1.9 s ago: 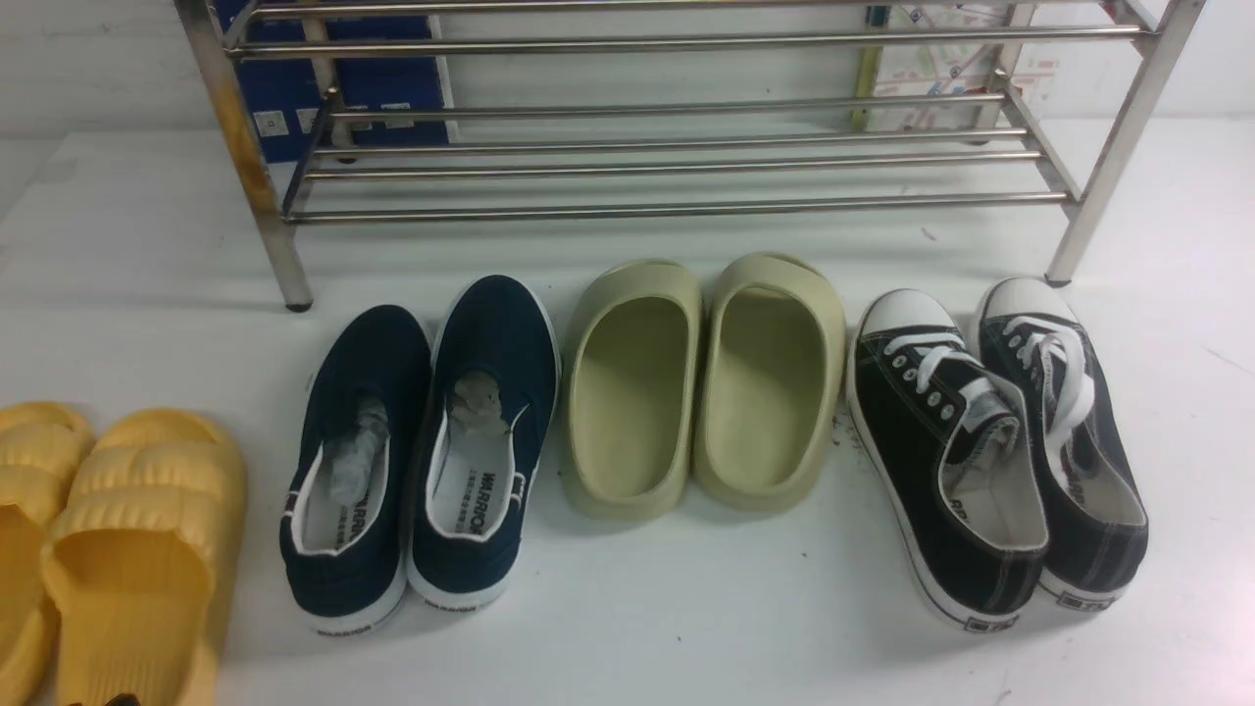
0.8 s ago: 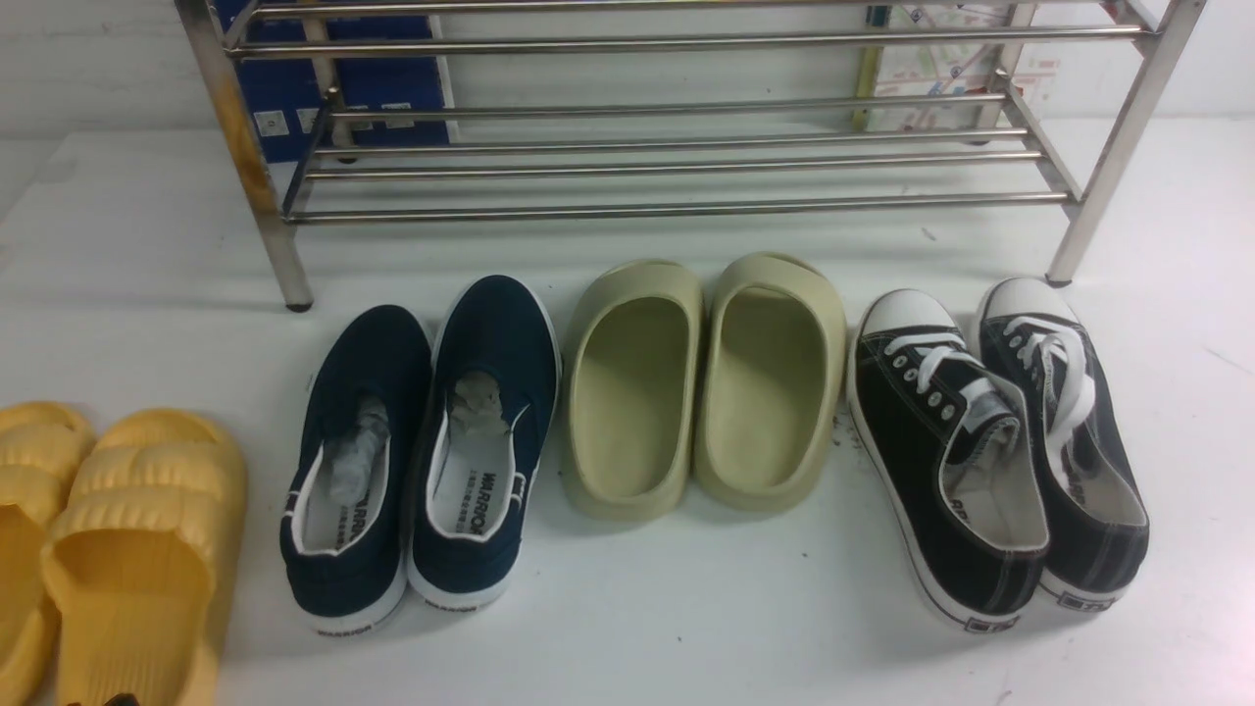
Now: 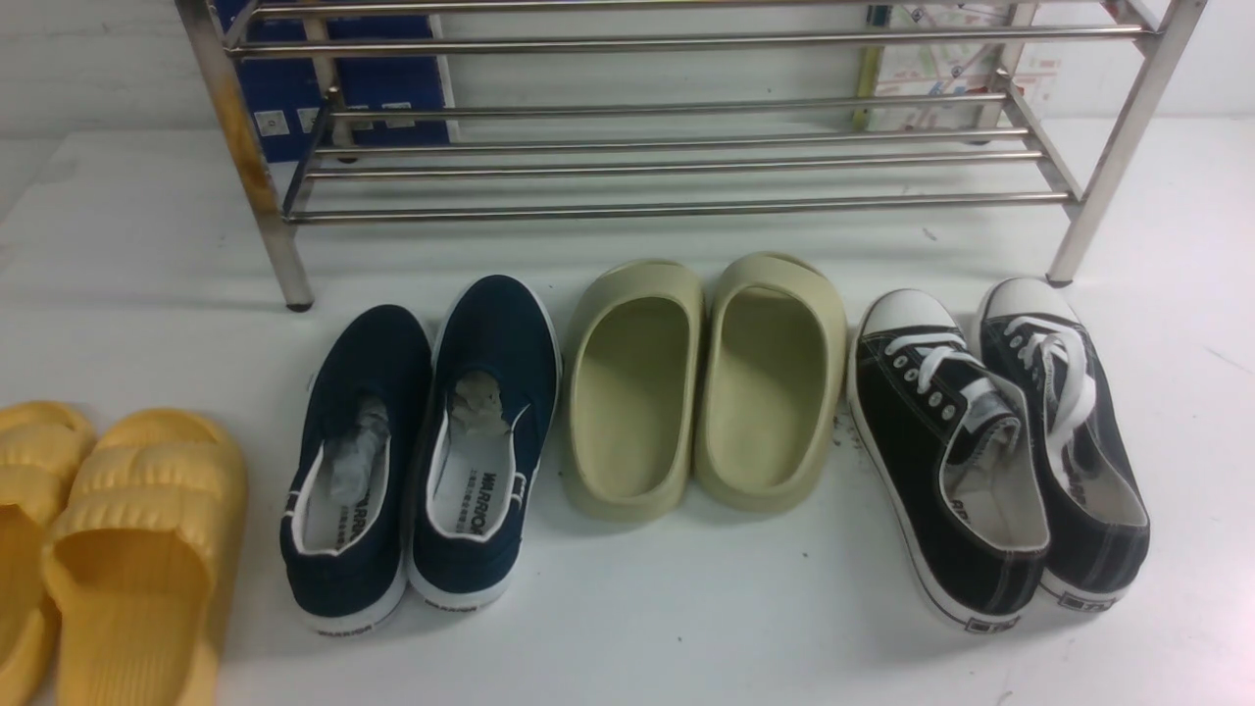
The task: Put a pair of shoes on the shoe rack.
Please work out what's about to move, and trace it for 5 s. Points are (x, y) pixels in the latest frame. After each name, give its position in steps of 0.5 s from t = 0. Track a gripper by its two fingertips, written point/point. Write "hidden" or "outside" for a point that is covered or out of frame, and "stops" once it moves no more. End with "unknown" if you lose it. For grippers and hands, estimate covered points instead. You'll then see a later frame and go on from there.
navy slip-on shoe: (359, 471) (359, 471) (359, 471) (359, 471) (359, 471) (345, 416) (344, 292) (376, 216) (398, 178) stops
robot's left gripper: outside outside (283, 477)/(331, 464) (329, 462)/(395, 459) (366, 495)/(418, 496) (379, 471)/(381, 471) (389, 293)/(391, 293) (412, 227)/(413, 227) (439, 196)/(440, 196) (417, 176)/(459, 177) (370, 136)/(422, 138)

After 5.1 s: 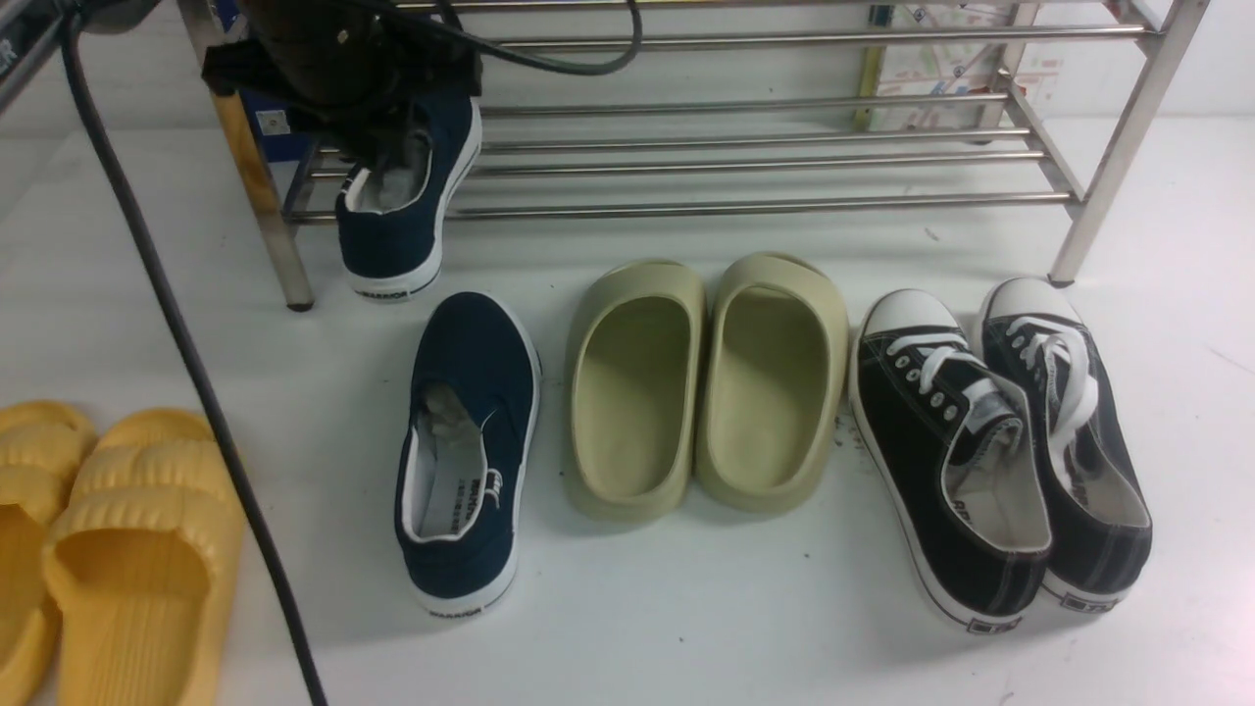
navy slip-on shoe: (408, 180) (409, 179) (415, 172) (418, 155) stops
navy slip-on shoe: (467, 455) (467, 455) (467, 455) (467, 455) (467, 455) (467, 455) (467, 455) (481, 441) (502, 357) (541, 243) (547, 184)
robot's left gripper: (380, 162)/(406, 162) (400, 289)/(400, 289) (388, 280)/(388, 280) (407, 242)/(407, 242) (407, 250)/(434, 249) (300, 320)/(376, 309) (362, 525)/(428, 505) (425, 546)/(430, 545) (442, 476)/(446, 475) (494, 332)/(498, 331) (498, 264)/(502, 264)

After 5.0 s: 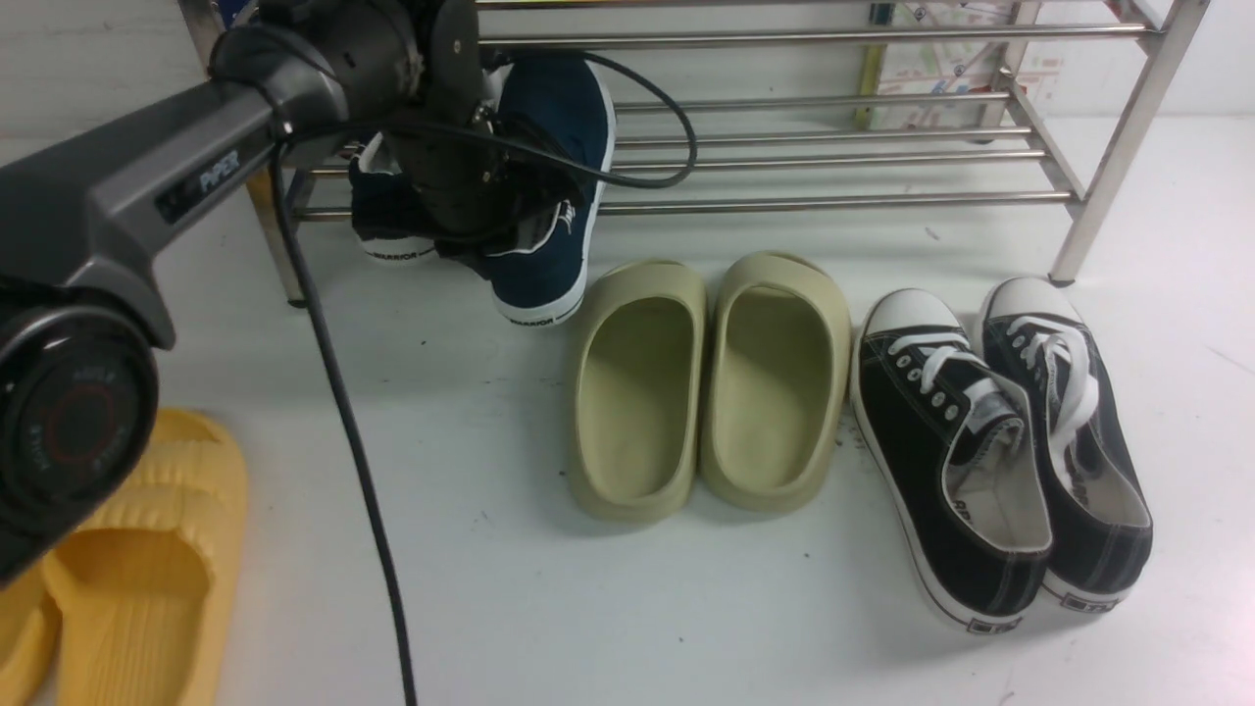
navy slip-on shoe: (547, 184) (533, 176) (539, 179) (541, 180) (541, 179) (538, 170) (533, 161) stops
robot's left gripper: (498, 264)/(502, 264) (488, 255)/(493, 254) (466, 234)/(520, 224) (446, 175)/(500, 168) (526, 294)/(526, 294) (533, 257)/(533, 257) (513, 229)/(513, 229) (479, 231)/(526, 220) (299, 37)/(335, 30) outside outside

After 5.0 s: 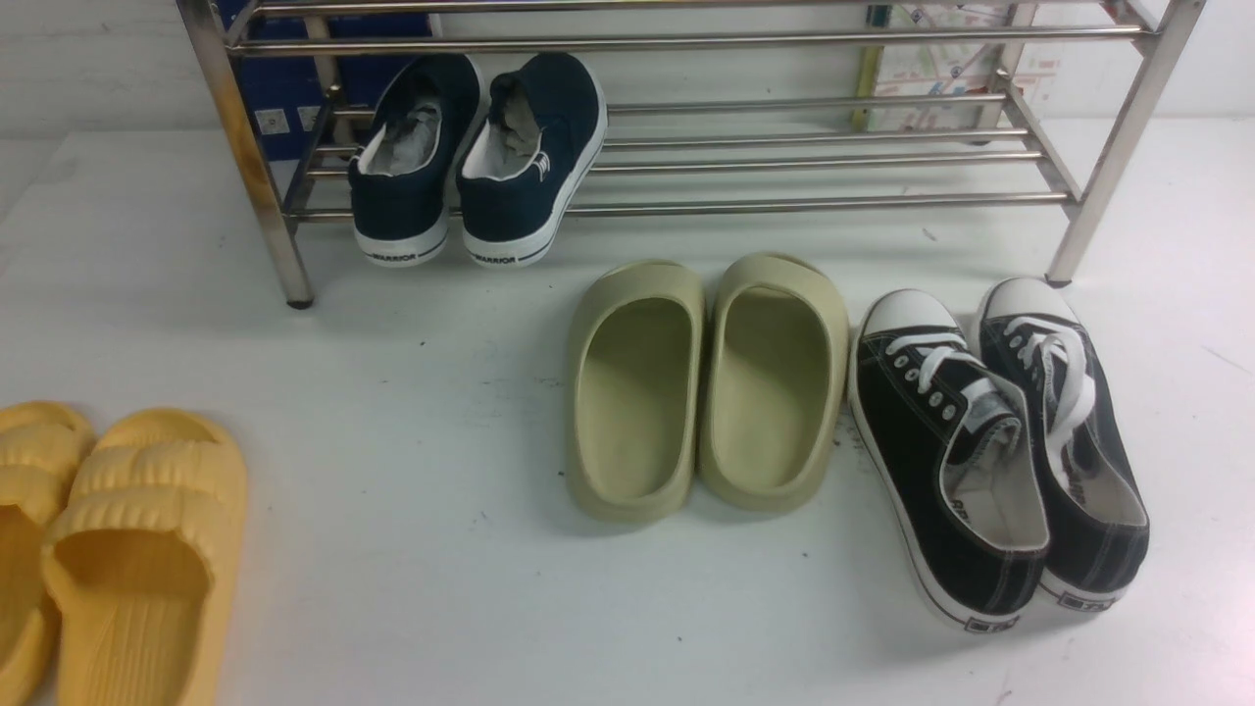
robot's right gripper: outside outside outside outside outside outside outside outside (1184, 467)/(1231, 477) (984, 540)/(1041, 549) (1010, 513)/(1072, 521)

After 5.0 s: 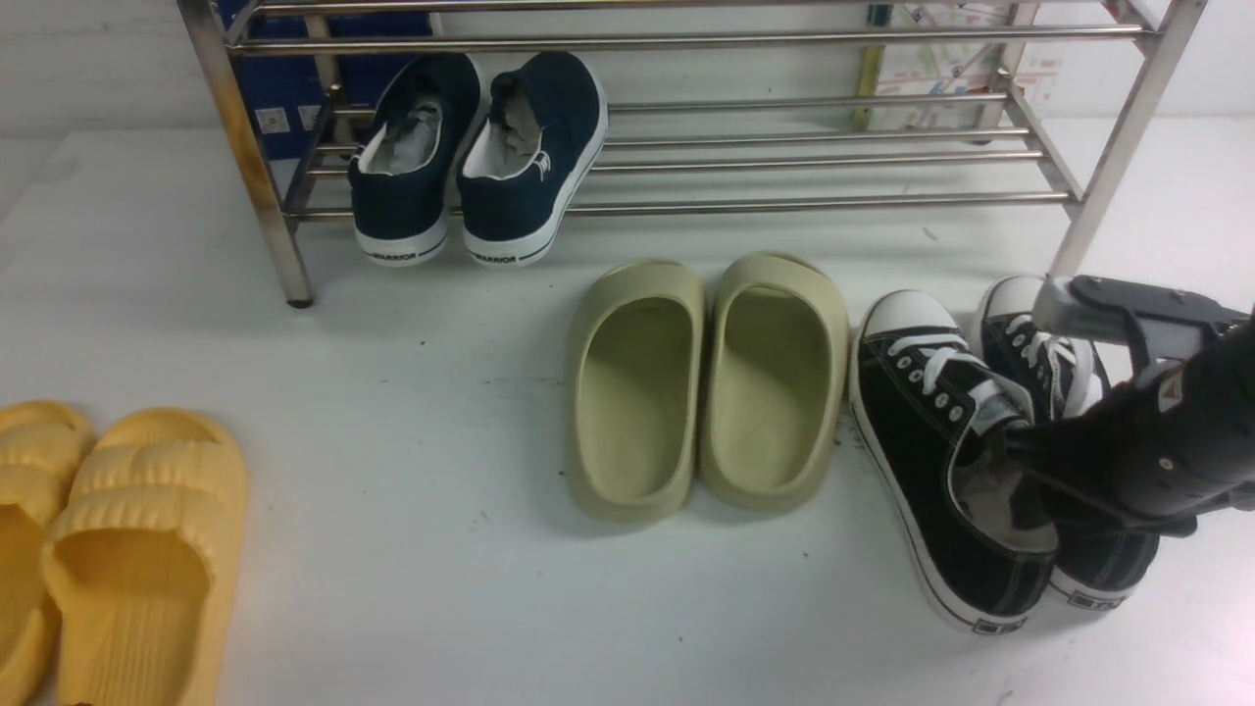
black lace-up sneaker: (953, 463) (953, 463) (953, 463) (953, 463) (971, 429) (964, 340) (912, 214) (883, 155) (871, 160) (859, 165) (855, 159)
robot's right gripper: (1010, 513)/(1072, 521) (989, 525)/(1048, 535) (1006, 529)/(1068, 537) (994, 504)/(1055, 514) (1022, 508)/(1025, 509) (1064, 355)/(1066, 355) (950, 275)/(953, 276) (917, 189)/(919, 190) (908, 165)/(928, 172) (965, 163)/(998, 166) (900, 259)/(900, 259)

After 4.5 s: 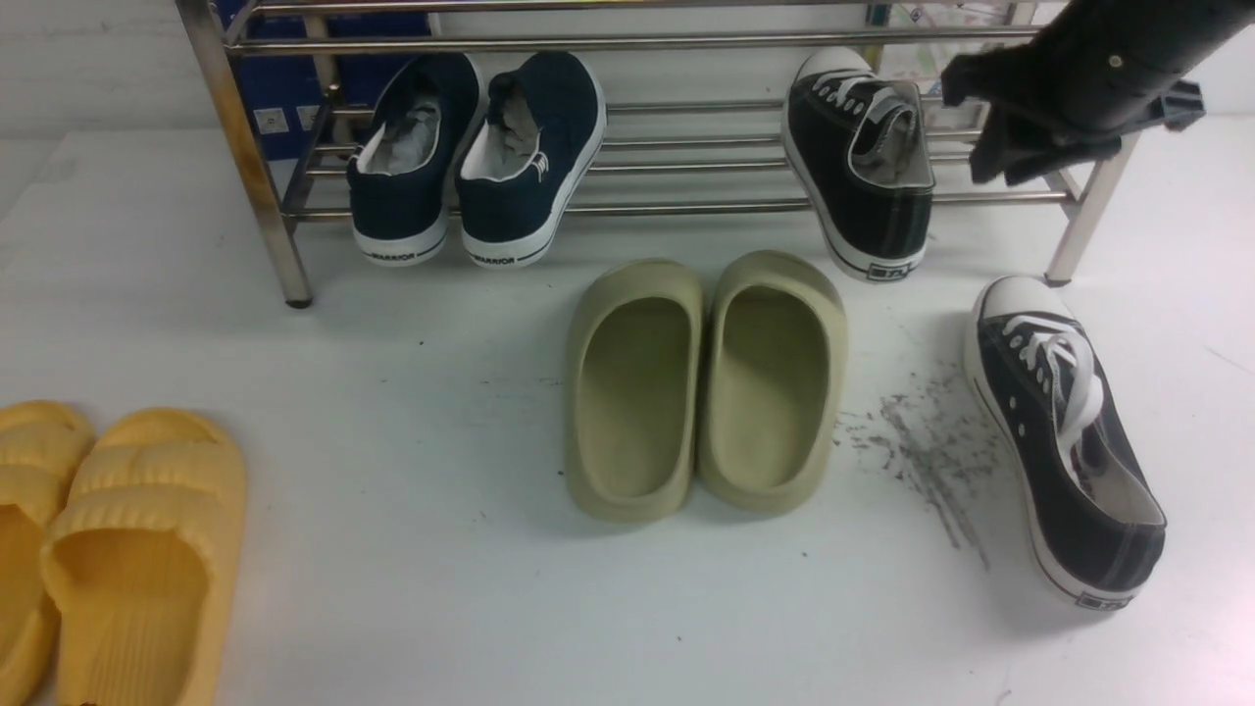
black lace-up sneaker: (1069, 443) (1069, 443) (1069, 443) (1069, 443) (1069, 443) (1118, 418) (1043, 251) (1049, 208) (998, 165) (987, 161) (975, 157)
robot's right gripper: (965, 163)/(998, 166) (900, 259)/(900, 259) (889, 229)/(890, 229) (1056, 251)/(1101, 253) (1036, 518)/(1095, 516) (1076, 494)/(1080, 493) (1052, 340)/(1055, 338) (1042, 291)/(1045, 289) (982, 243)/(985, 242) (930, 217)/(933, 215) (920, 208)/(946, 194)

